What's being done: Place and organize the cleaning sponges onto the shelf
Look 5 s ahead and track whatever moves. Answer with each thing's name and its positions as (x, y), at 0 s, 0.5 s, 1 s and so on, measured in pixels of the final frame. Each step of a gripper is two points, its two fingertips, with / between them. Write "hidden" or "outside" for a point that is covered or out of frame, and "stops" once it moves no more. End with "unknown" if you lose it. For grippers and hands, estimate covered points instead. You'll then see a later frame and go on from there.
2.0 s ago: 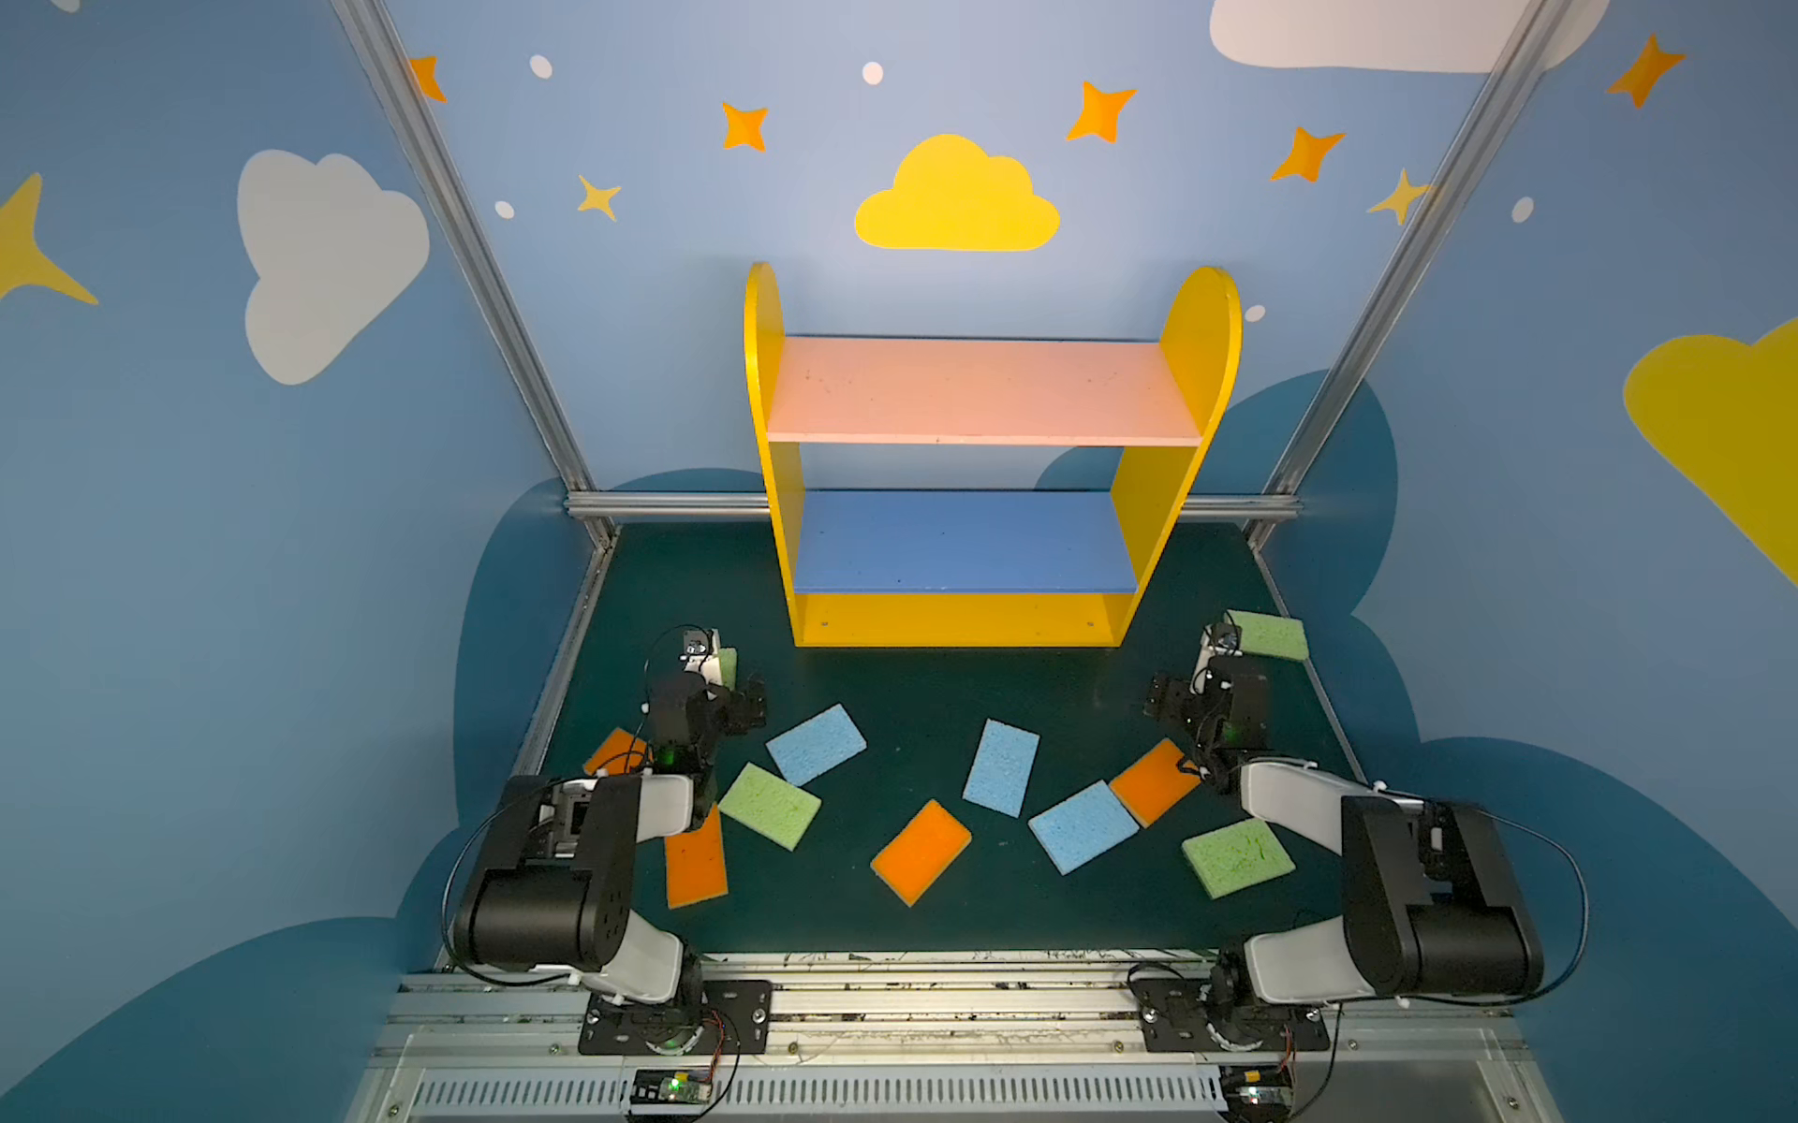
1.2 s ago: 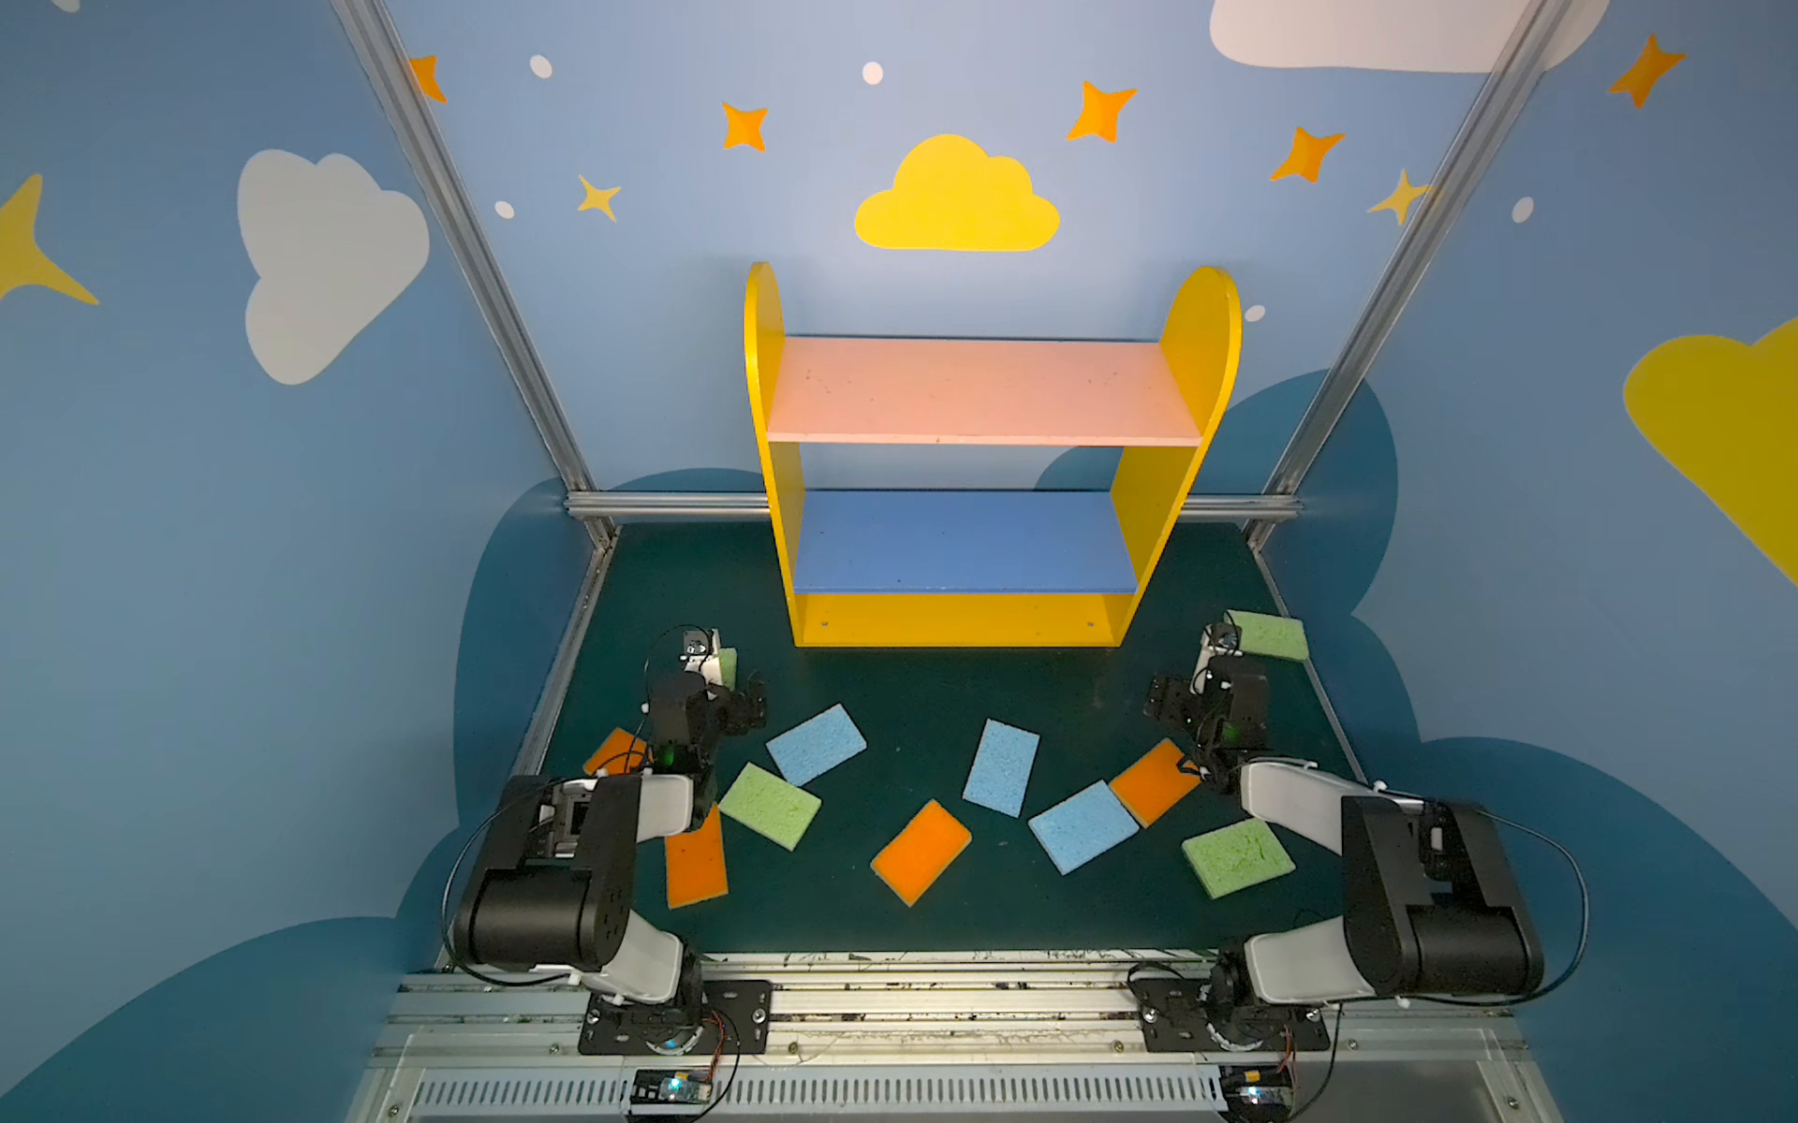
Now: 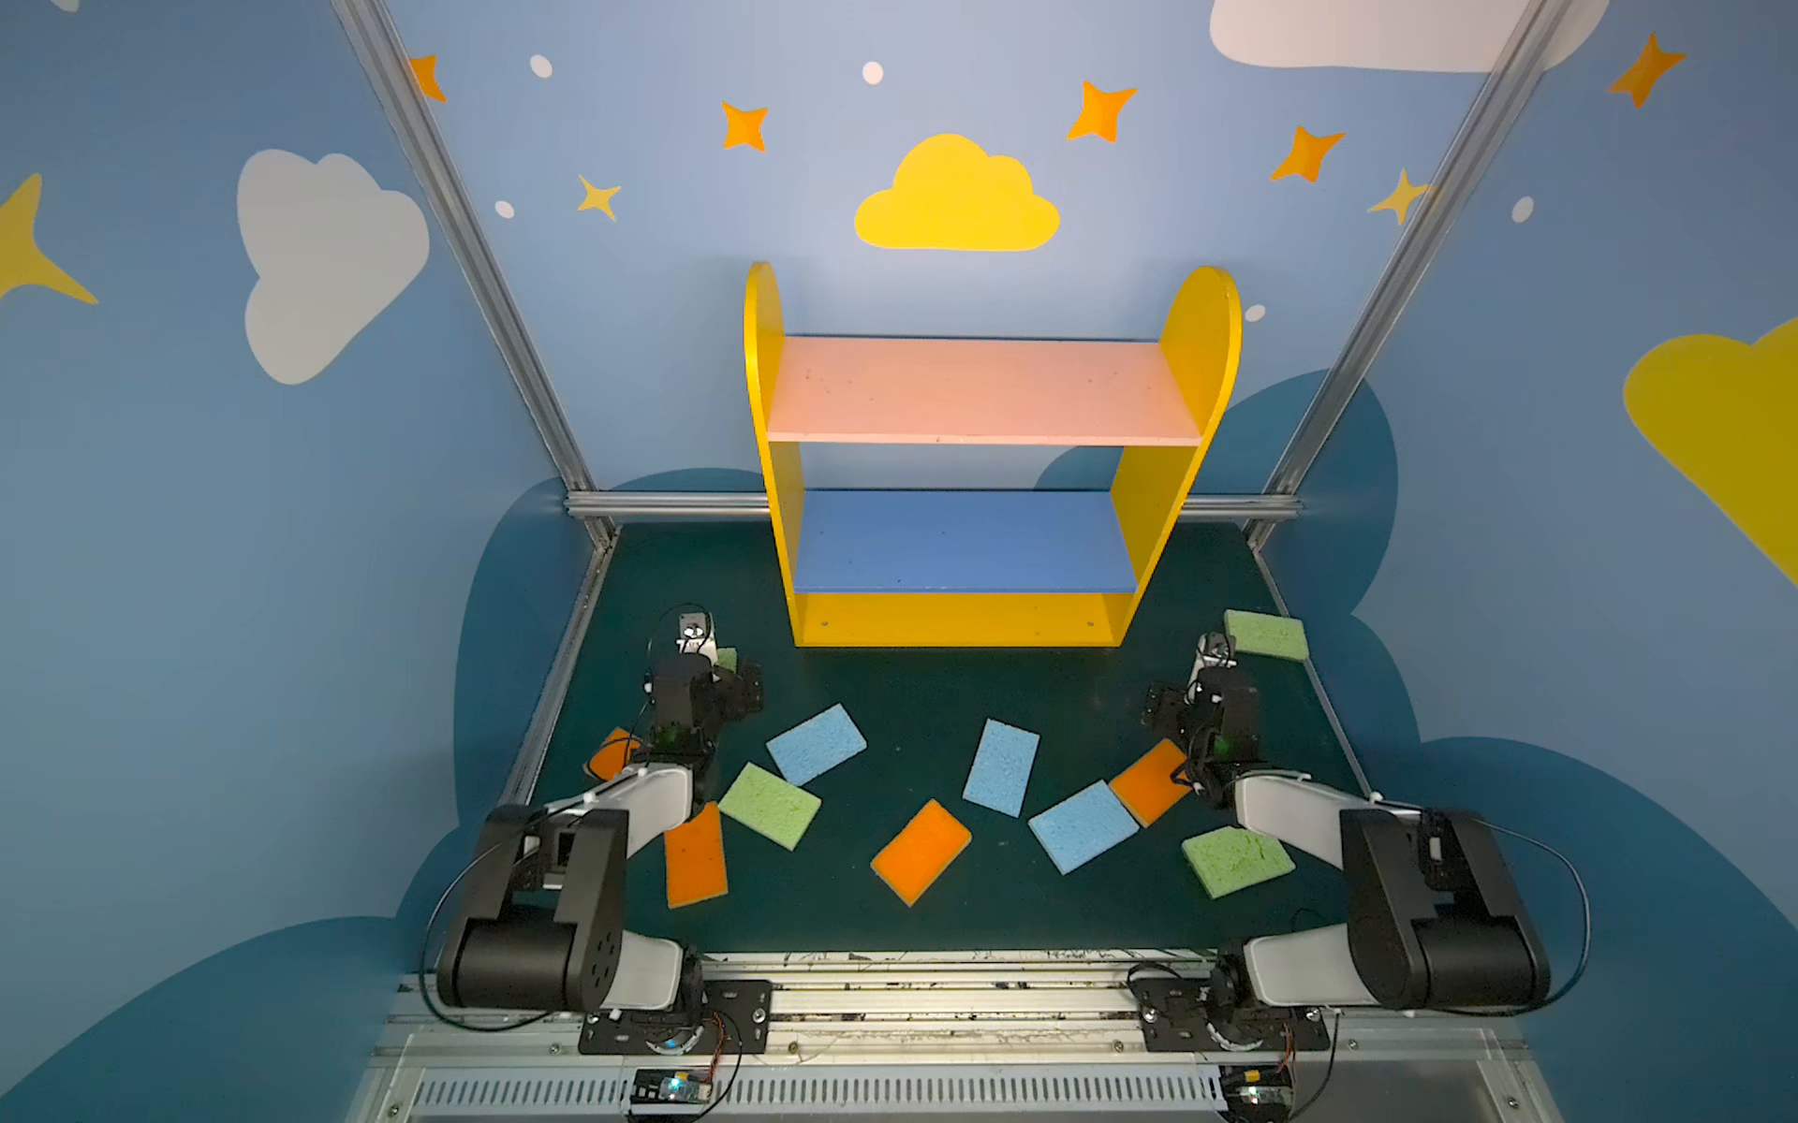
green sponge: (770, 806) (770, 806) (770, 806) (770, 806) (770, 806) (770, 806) (771, 805) (799, 788) (858, 726) (893, 693) (899, 685)
left gripper: (761, 668)/(759, 707) (770, 601)/(773, 651) (795, 704)/(796, 754) (790, 762)/(787, 811) (787, 796)/(783, 842) (789, 812)/(780, 853) (779, 819)/(774, 844) (787, 807)/(790, 821) (841, 736)/(844, 750) (871, 699)/(873, 712) (877, 691)/(880, 703)
right gripper: (1152, 688)/(1146, 727) (1166, 623)/(1160, 671) (1009, 679)/(1020, 715) (903, 735)/(929, 765) (855, 753)/(883, 780) (838, 767)/(866, 792) (858, 771)/(883, 796) (878, 751)/(903, 776) (903, 734)/(924, 753) (922, 718)/(937, 735) (932, 711)/(940, 725)

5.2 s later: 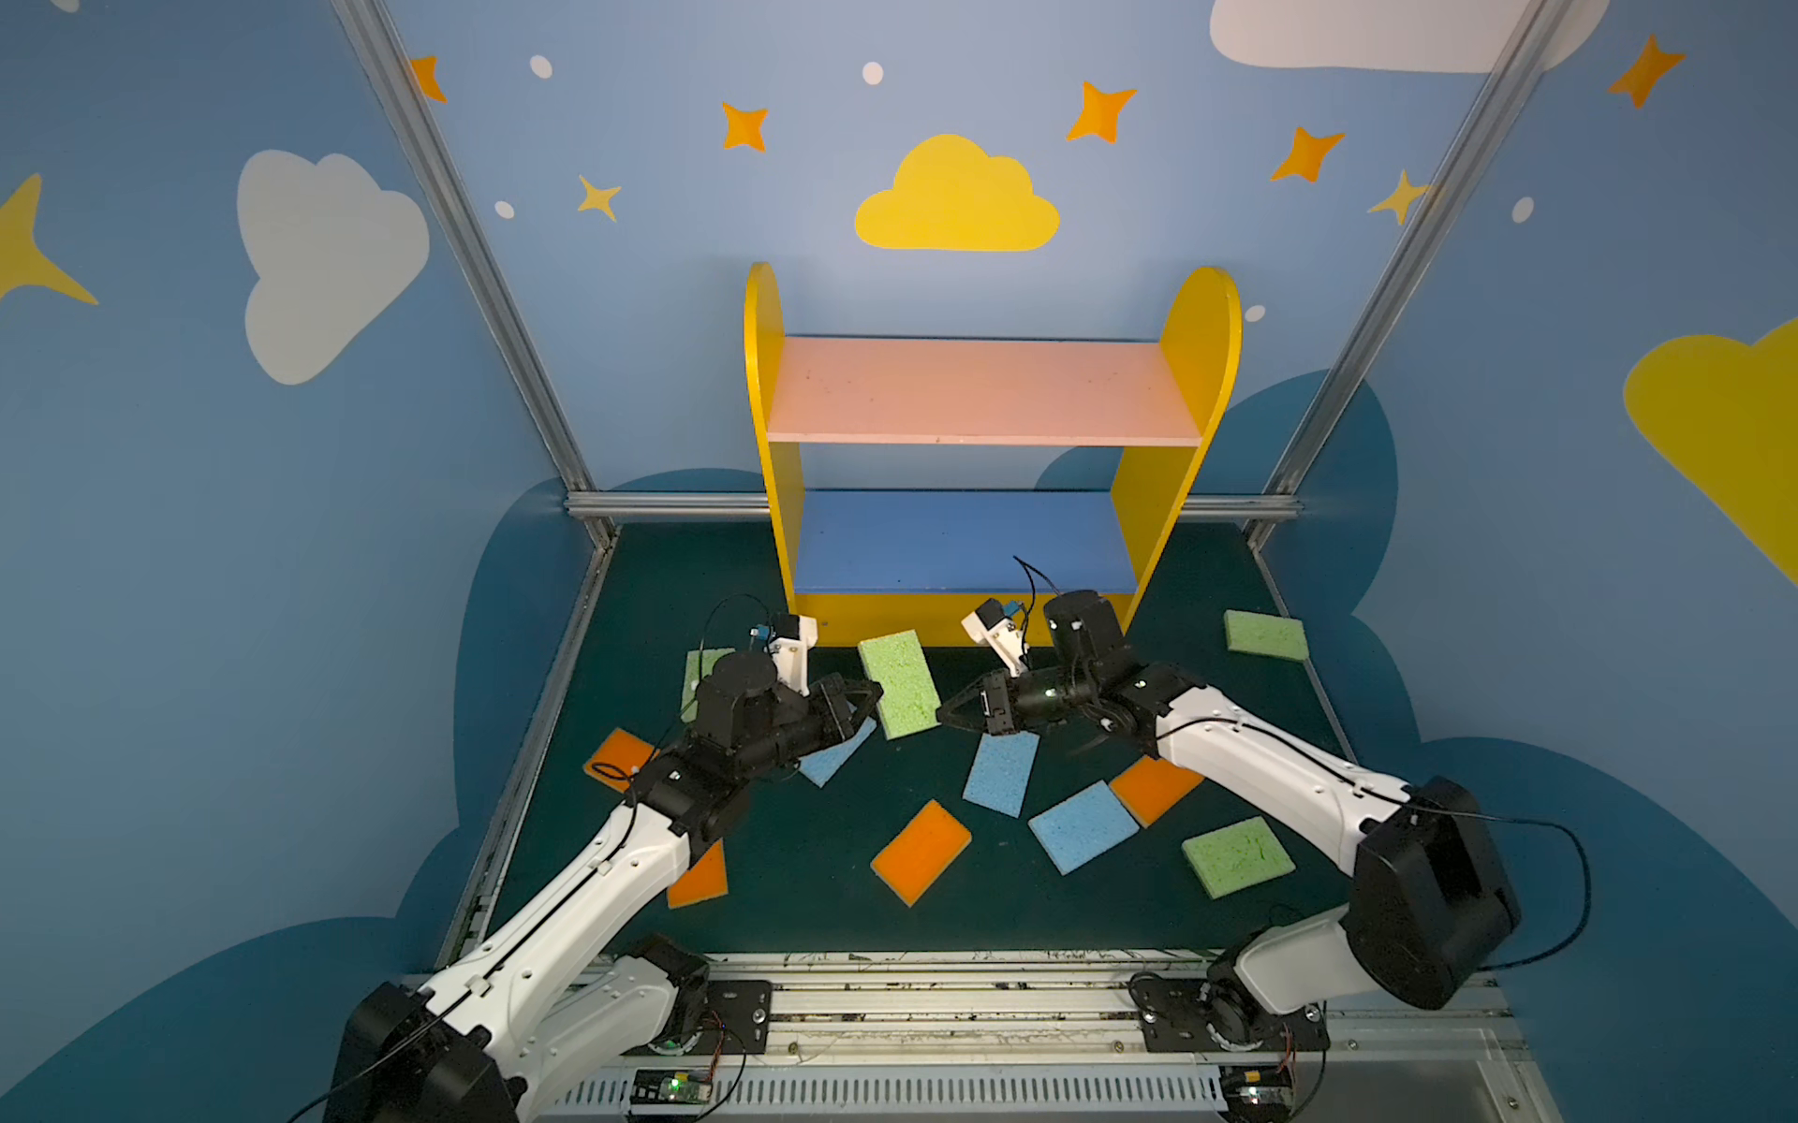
green sponge: (902, 682) (917, 634) (914, 481) (872, 382) (834, 368) (817, 366) (814, 365) (809, 390) stops
left gripper: (879, 688)/(882, 699) (873, 686)/(867, 732) (855, 697)/(848, 747) (854, 702)/(846, 753) (854, 705)/(846, 755) (854, 705)/(846, 755) (854, 705)/(846, 755) (854, 707)/(846, 755) (798, 688)/(806, 733) (781, 637)/(798, 677) (751, 618)/(764, 652)
right gripper: (935, 707)/(941, 722) (953, 665)/(956, 674) (942, 526)/(945, 534) (897, 431)/(900, 440) (857, 416)/(860, 425) (836, 414)/(839, 426) (830, 410)/(835, 423) (823, 410)/(837, 430) (829, 438)/(848, 460) (905, 531)/(952, 581) (954, 594)/(996, 642)

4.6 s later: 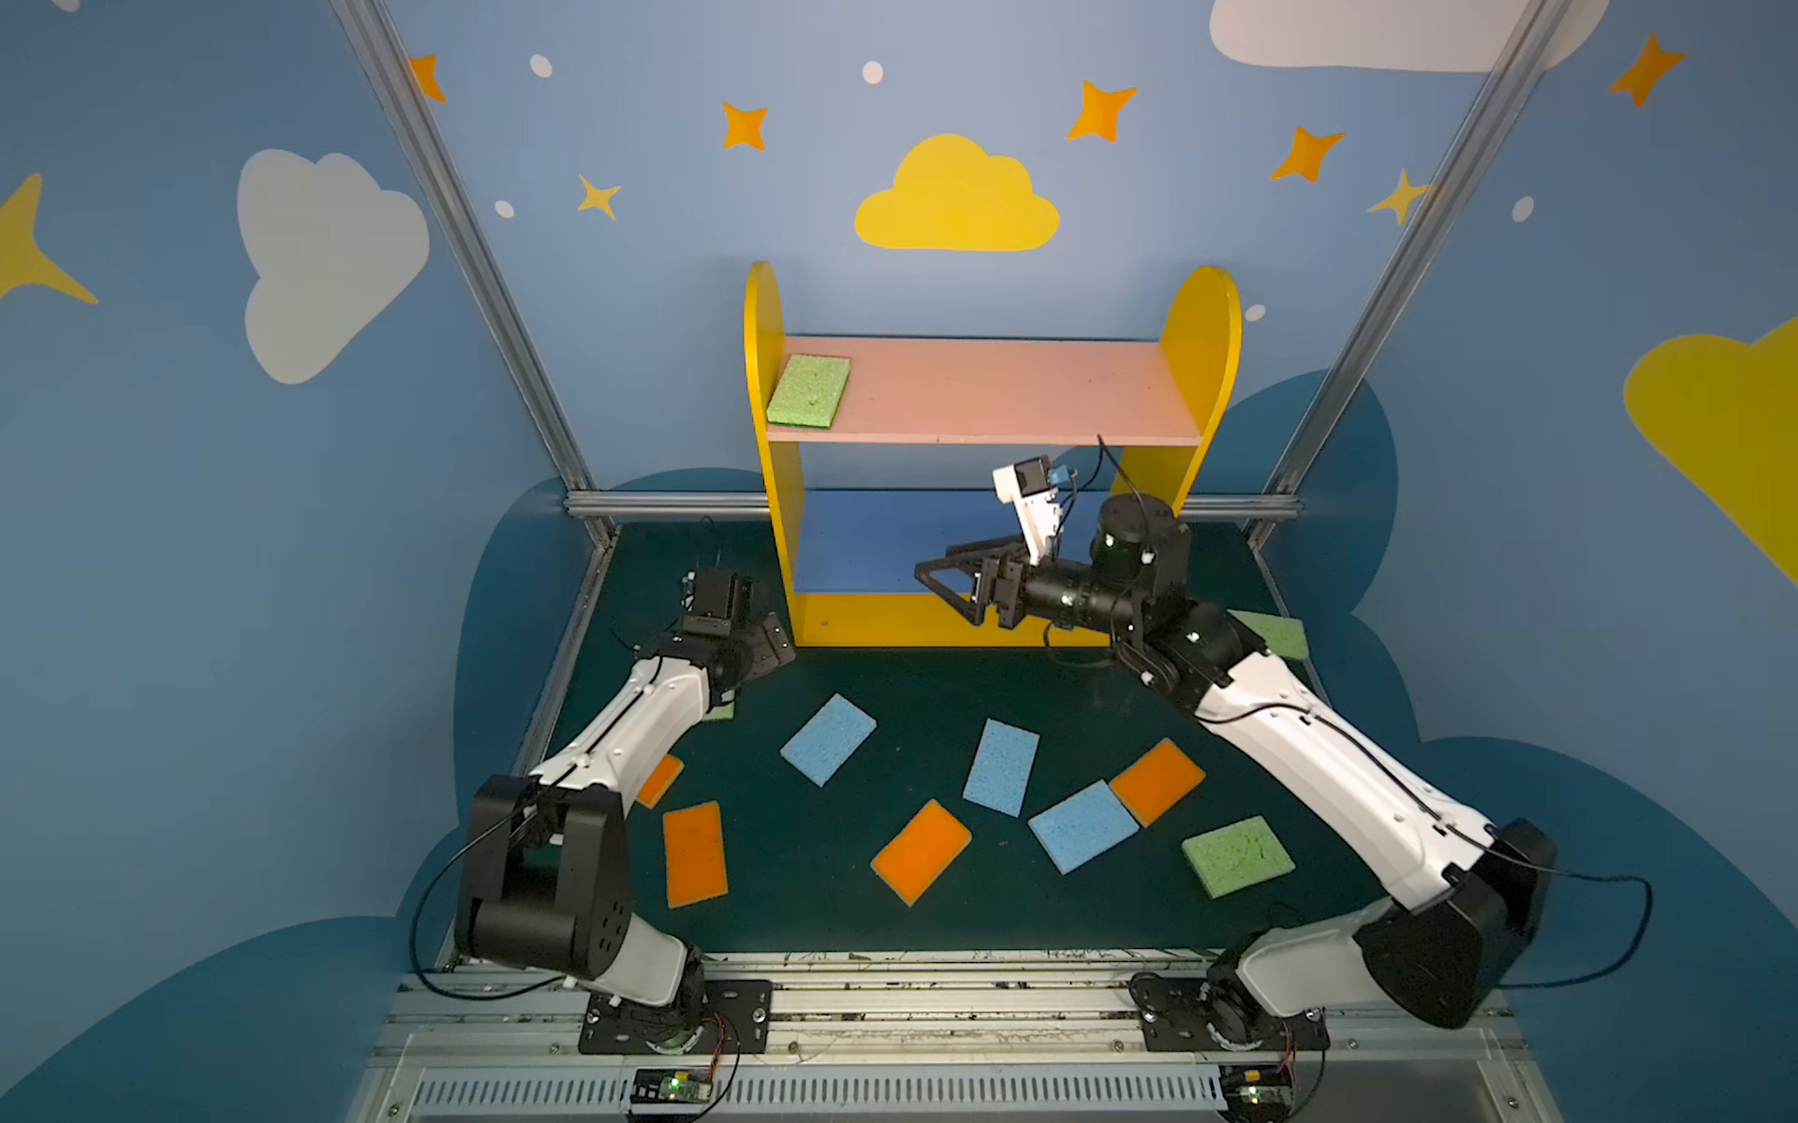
green sponge: (708, 685) (708, 685) (705, 685) (721, 679) (761, 664) (816, 642) (871, 620) (885, 603) (896, 587) (910, 584) (918, 492)
left gripper: (778, 618)/(795, 657) (745, 618)/(756, 651) (705, 649)/(714, 685) (709, 659)/(716, 679) (743, 655)/(747, 669) (796, 642)/(799, 656) (848, 629)/(851, 643) (862, 613)/(865, 626) (874, 598)/(877, 612) (868, 606)/(851, 654) (844, 672)/(833, 720)
right gripper: (916, 567)/(966, 618) (964, 601)/(1003, 649) (952, 598)/(994, 646) (946, 600)/(991, 646) (936, 614)/(982, 655) (923, 637)/(970, 670) (910, 660)/(958, 685) (913, 639)/(939, 659) (919, 620)/(921, 632) (933, 620)/(935, 629) (938, 541)/(941, 550)

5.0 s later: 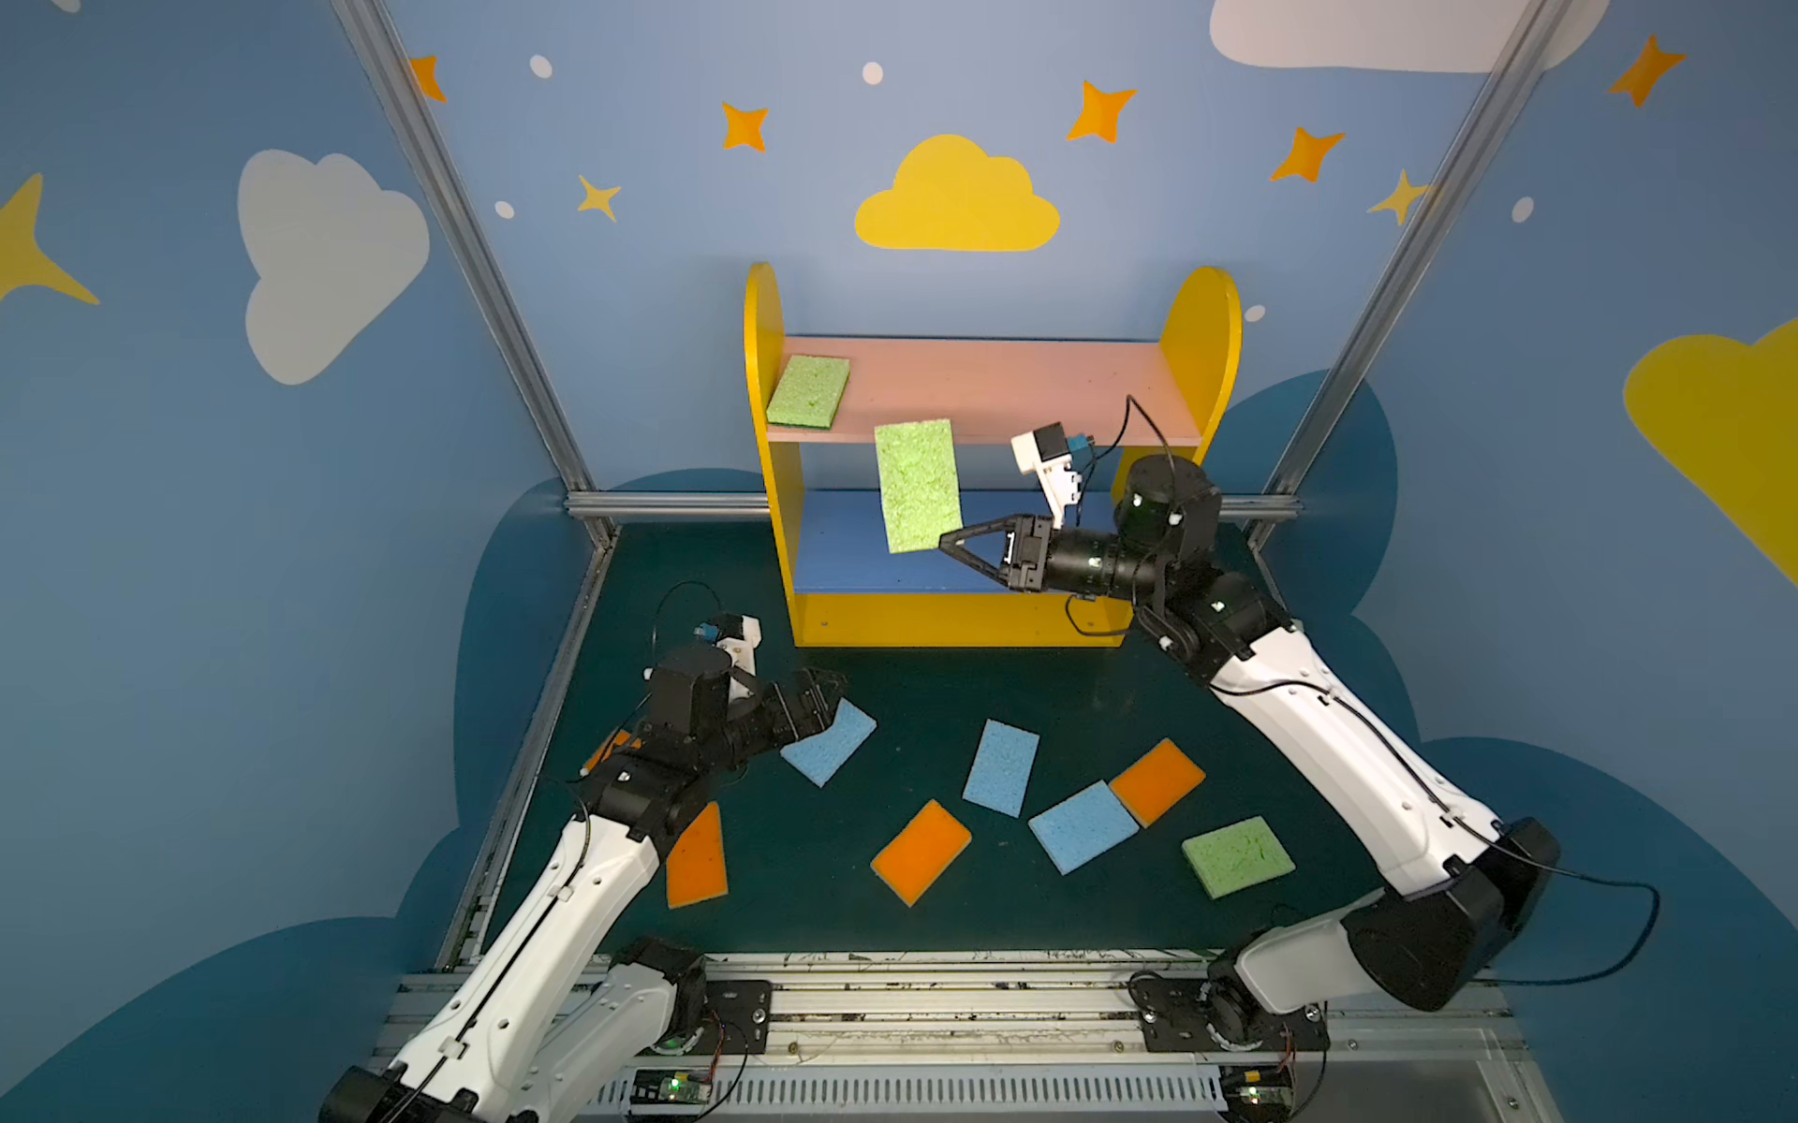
green sponge: (919, 486) (898, 426) (884, 378) (887, 390) stops
green sponge: (1236, 856) (1236, 856) (1236, 856) (1236, 856) (1236, 856) (1236, 856) (1236, 856) (1236, 856) (1221, 839) (1143, 792) (1107, 768)
blue sponge: (1082, 825) (1082, 825) (1082, 825) (1082, 825) (1082, 825) (1082, 825) (1082, 825) (1082, 825) (1082, 825) (1055, 827) (1042, 828)
orange sponge: (1155, 780) (1155, 780) (1155, 780) (1155, 780) (1155, 780) (1155, 780) (1155, 780) (1155, 780) (1155, 780) (1095, 754) (1063, 739)
left gripper: (843, 677)/(832, 724) (843, 694)/(832, 742) (843, 707)/(832, 755) (845, 707)/(834, 755) (846, 701)/(834, 748) (888, 692)/(879, 745) (939, 713)/(931, 766) (959, 731)/(951, 782) (964, 736)/(955, 786) (954, 734)/(946, 786) (983, 723)/(969, 771)
right gripper: (938, 536)/(941, 545) (912, 471)/(915, 480) (893, 420)/(896, 430) (887, 418)/(903, 439) (905, 430)/(932, 456) (1011, 500)/(1051, 541) (1147, 645)/(1189, 701) (1204, 752)/(1232, 815) (1202, 776)/(1226, 840) (1130, 735)/(1150, 792) (1104, 701)/(1134, 751)

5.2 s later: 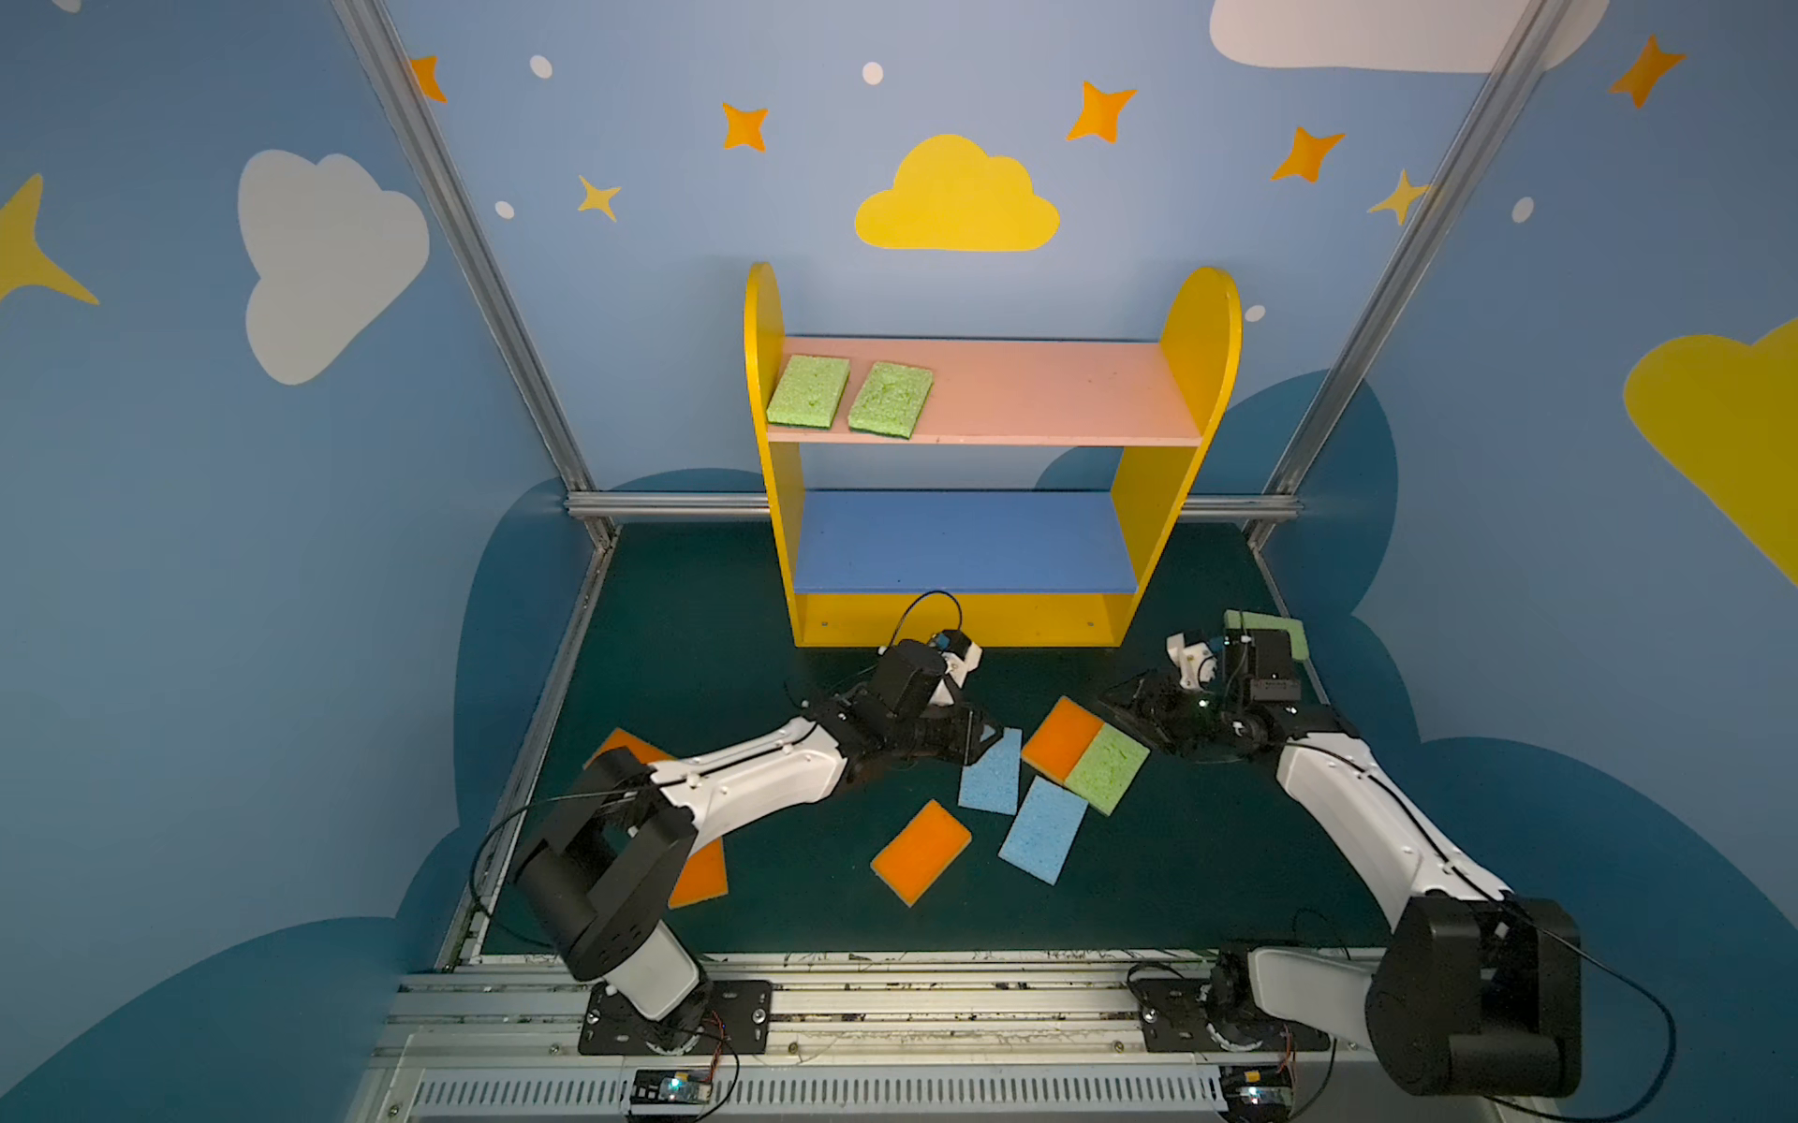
green sponge: (1107, 766) (1104, 766) (1107, 765) (1109, 764) (1087, 653) (1053, 507) (1011, 420) (981, 408) (964, 401) (961, 401) (946, 401)
left gripper: (1000, 719)/(983, 764) (1034, 741)/(1017, 783) (1024, 740)/(1008, 783) (1013, 739)/(999, 783) (967, 730)/(955, 781) (919, 722)/(910, 778) stops
right gripper: (1107, 693)/(1143, 741) (1104, 775)/(1141, 814) (1111, 780)/(1137, 809) (1117, 785)/(1133, 804) (1097, 678)/(1107, 694) (1064, 535)/(1070, 549) (1021, 443)/(1030, 459) (996, 422)/(1010, 442) (974, 406)/(997, 434) (969, 407)/(995, 438) (954, 407)/(982, 438)

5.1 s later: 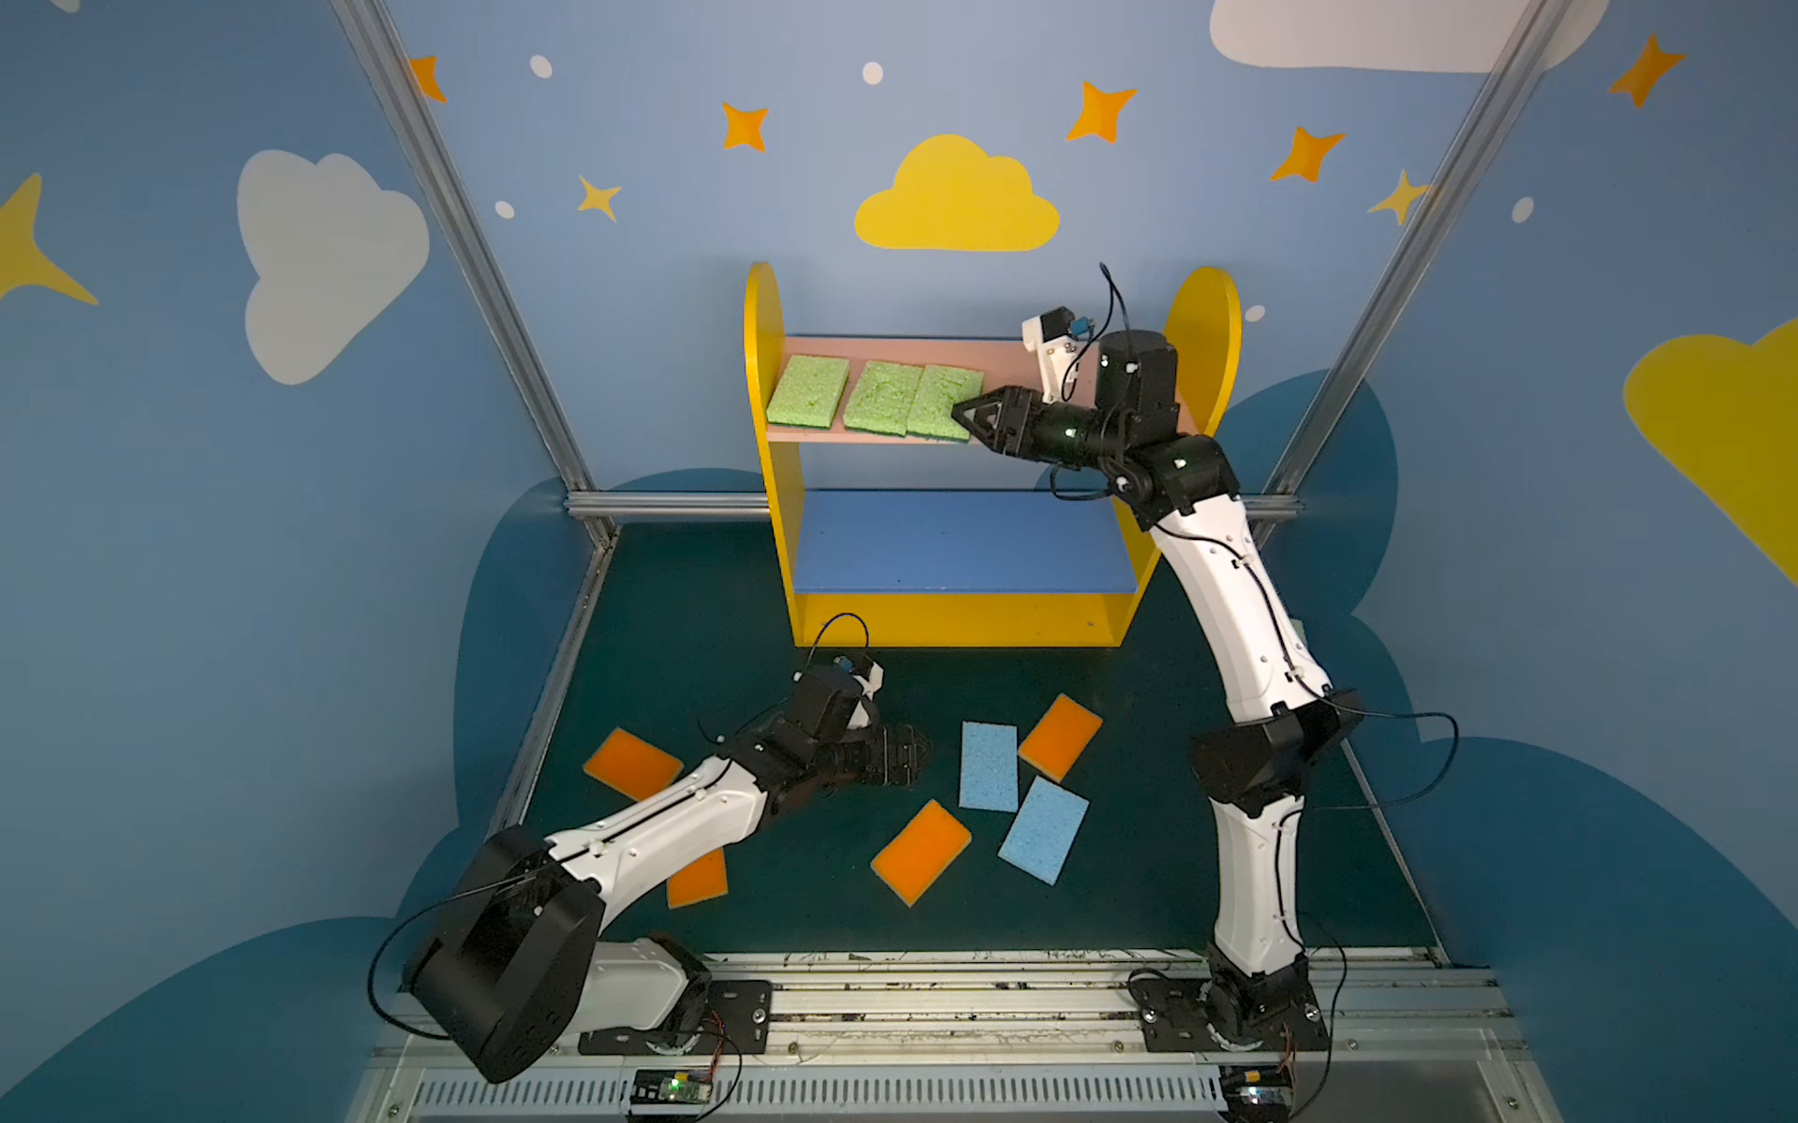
left gripper: (927, 730)/(919, 783) (924, 727)/(916, 780) (919, 724)/(910, 780) (914, 724)/(906, 780) (931, 719)/(922, 772) (955, 711)/(947, 761) (959, 690)/(953, 735) stops
right gripper: (952, 407)/(980, 438) (941, 399)/(969, 430) (933, 390)/(961, 424) (955, 406)/(985, 439) (1046, 497)/(1073, 540) (1162, 615)/(1184, 671) (1226, 646)/(1251, 705) (1232, 619)/(1255, 679) (1221, 633)/(1239, 697) (1212, 566)/(1235, 631) (1202, 561)/(1228, 623)

